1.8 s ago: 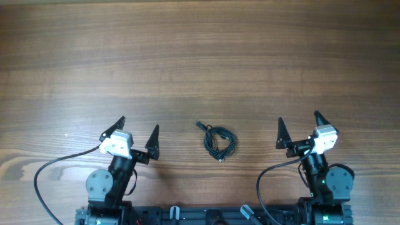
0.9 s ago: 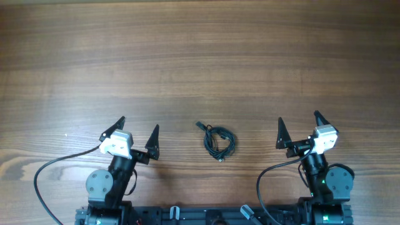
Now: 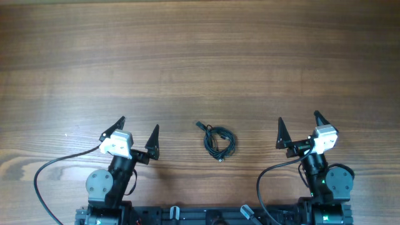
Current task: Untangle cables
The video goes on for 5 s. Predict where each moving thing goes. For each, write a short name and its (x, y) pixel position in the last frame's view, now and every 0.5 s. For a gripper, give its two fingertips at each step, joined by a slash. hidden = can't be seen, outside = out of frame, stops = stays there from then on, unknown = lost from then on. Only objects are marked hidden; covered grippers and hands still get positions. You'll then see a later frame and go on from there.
black cable bundle: (218, 141) (218, 141) (218, 141) (218, 141) (218, 141) (218, 142) (218, 142) (214, 141) (208, 132) (207, 110) (200, 100)
robot's left gripper: (125, 117)/(156, 125) (125, 117)/(156, 125) (127, 118)/(153, 121) (121, 101)/(150, 93) (173, 120)/(192, 114) (192, 140)/(203, 137) (202, 145)/(209, 144) (202, 148)/(209, 147) (197, 119)/(197, 119) (194, 104)/(194, 104) (191, 101)/(191, 101)
robot's right gripper: (280, 118)/(314, 112) (280, 118)/(314, 112) (280, 118)/(314, 112) (280, 118)/(314, 112) (280, 118)/(314, 112) (281, 118)/(314, 112) (281, 118)/(314, 112) (281, 118)/(314, 112) (281, 118)/(314, 112) (282, 117)/(295, 121) (249, 79)/(253, 86)

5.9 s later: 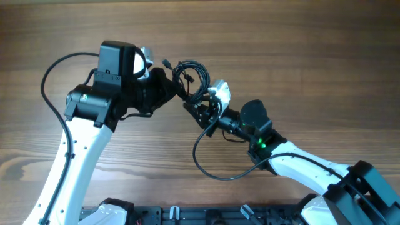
black cable bundle: (189, 80) (185, 81) (181, 81) (185, 85) (203, 97) (211, 102) (204, 99) (195, 92) (190, 82) (195, 83) (177, 81)
robot's left gripper: (179, 88)/(179, 88) (166, 87)/(166, 87) (178, 91)/(178, 91) (158, 86)/(159, 85) (191, 101)/(191, 101) (202, 111)/(202, 111) (185, 97)/(185, 97) (189, 93)/(189, 93) (179, 75)/(179, 75) (180, 82)/(180, 82) (165, 72)/(165, 72)
robot's right gripper: (185, 104)/(189, 99) (197, 116)/(198, 115) (188, 110)/(198, 96) (196, 114)/(196, 114) (210, 83)/(211, 83) (211, 74)/(211, 74) (198, 96)/(198, 96) (196, 105)/(217, 85) (186, 131)/(204, 117) (176, 106)/(188, 97) (185, 119)/(186, 118)

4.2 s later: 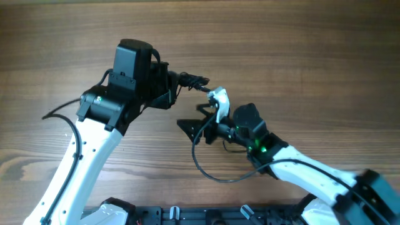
black cable bundle: (193, 82) (197, 84) (168, 80) (171, 84) (212, 100) (207, 99) (213, 100) (218, 111) (220, 111) (202, 105) (185, 98)
robot's left gripper: (178, 78)/(178, 77) (185, 84)/(185, 84) (153, 68)/(153, 68) (159, 68)/(159, 68) (210, 101)/(210, 101) (192, 93)/(212, 96) (179, 93)/(206, 84) (179, 79)/(193, 95) (201, 90)/(208, 104) (215, 101)/(218, 109) (208, 103)/(208, 103)
robot's right gripper: (179, 121)/(197, 107) (184, 101)/(184, 100) (193, 119)/(197, 117) (218, 96)/(224, 92) (217, 104)/(216, 101) (217, 100)/(217, 100) (218, 90)/(218, 90) (220, 104)/(220, 104) (223, 105)/(223, 105) (223, 105)/(223, 105) (223, 102)/(222, 103)

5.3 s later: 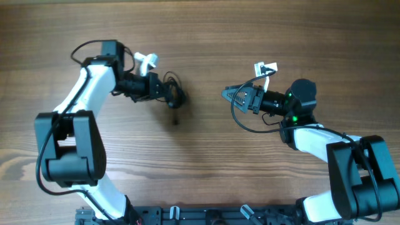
black cable bundle: (174, 94) (188, 101) (202, 105) (206, 108) (209, 108) (211, 108) (215, 110) (220, 110) (220, 110) (222, 106) (222, 106)
robot's left gripper: (171, 93)/(171, 93) (189, 103)/(189, 103) (200, 106)/(200, 106) (205, 108)/(205, 108) (211, 108)/(211, 108) (181, 110)/(194, 108) (189, 112)/(209, 106) (211, 117)/(217, 101) (208, 85)/(209, 84) (181, 91)/(205, 81) (203, 93)/(217, 101)
robot's right gripper: (223, 93)/(226, 89) (203, 101)/(206, 98) (204, 97)/(206, 100) (205, 85)/(206, 94) (239, 80)/(256, 84) (250, 89)/(272, 97) (249, 88)/(269, 100) (249, 90)/(269, 102) (249, 96)/(269, 109) stops

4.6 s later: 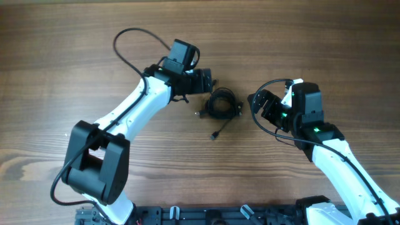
black cable bundle: (222, 106) (222, 106) (212, 114) (214, 89) (215, 73) (224, 73) (227, 78) (213, 61) (204, 60) (198, 64) (191, 69)
robot's left gripper: (186, 86)/(211, 84) (205, 96)/(217, 103) (205, 108)/(205, 108) (198, 78)/(198, 78) (201, 78)/(201, 78) (210, 84)/(210, 84) (215, 82)/(215, 82) (206, 55)/(206, 55) (198, 43)/(198, 43) (201, 52)/(201, 52) (185, 51)/(185, 51)
robot's right gripper: (249, 97)/(269, 110) (250, 97)/(269, 111) (249, 98)/(269, 110) (231, 97)/(246, 97) (223, 84)/(234, 82) (235, 55)/(248, 61) (260, 69)/(276, 84) (237, 88)/(252, 87) (213, 102)/(226, 86) (215, 82)/(216, 81) (223, 80)/(237, 78)

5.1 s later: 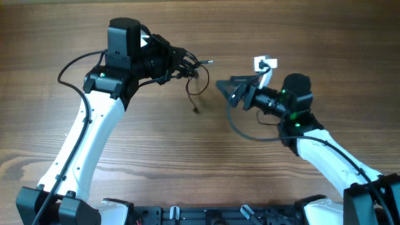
black cable bundle: (189, 70) (203, 85) (211, 89) (219, 99) (221, 103) (221, 104) (222, 106) (186, 75) (193, 79) (153, 69) (180, 71)
robot's left gripper: (184, 52)/(184, 52) (190, 72)/(190, 72) (210, 85)/(211, 81) (190, 86)/(213, 86) (204, 93)/(212, 97) (203, 95)/(215, 101) (215, 99)/(215, 99) (175, 78)/(175, 78) (188, 85)/(188, 85) (128, 77)/(128, 77) (180, 71)/(180, 71)
robot's right gripper: (218, 83)/(230, 78) (192, 93)/(214, 82) (207, 82)/(207, 82) (214, 96)/(214, 96) (212, 106)/(212, 105) (212, 106)/(212, 105) (211, 103)/(214, 101) (198, 104)/(209, 100) (199, 92)/(201, 92) (218, 94)/(218, 94) (215, 94)/(224, 88)

